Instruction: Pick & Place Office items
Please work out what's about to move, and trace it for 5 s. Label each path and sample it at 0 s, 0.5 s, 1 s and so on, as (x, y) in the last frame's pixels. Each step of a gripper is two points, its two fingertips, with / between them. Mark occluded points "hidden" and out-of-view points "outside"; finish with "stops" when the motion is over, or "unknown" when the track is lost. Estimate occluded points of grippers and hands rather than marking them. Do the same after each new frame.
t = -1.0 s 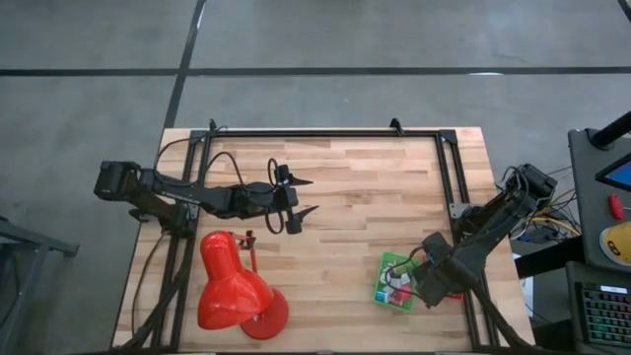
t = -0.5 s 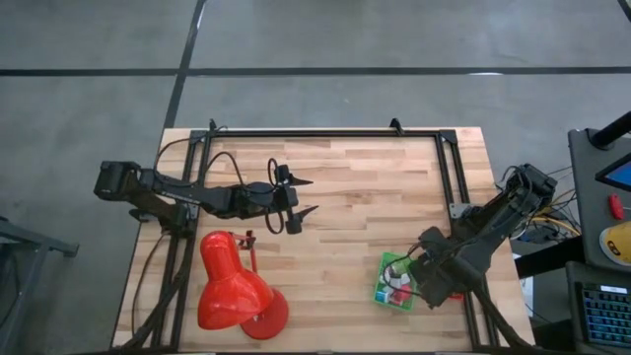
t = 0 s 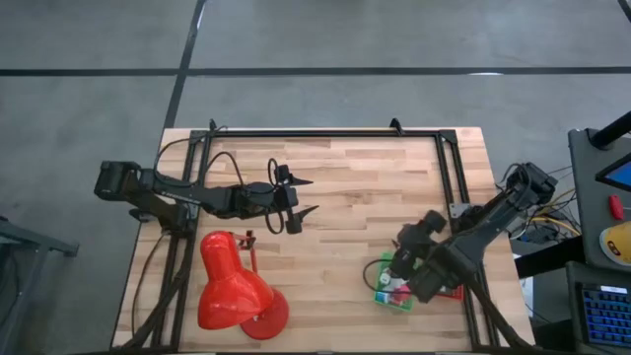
robot's left gripper: (313, 182)/(318, 205) (312, 182)/(318, 205) (313, 182)/(318, 205) (313, 182)/(318, 205) (313, 182)/(318, 205) (312, 181)/(318, 204) (282, 169)/(289, 193) (258, 179)/(264, 200) (248, 173)/(256, 195) (241, 175)/(248, 196) (243, 177)/(249, 198)
robot's right gripper: (395, 240)/(405, 226) (360, 229)/(367, 211) (335, 209)/(338, 191) (341, 200)/(345, 183) (376, 197)/(380, 181) (385, 196)/(389, 179) (397, 191)/(401, 174) stops

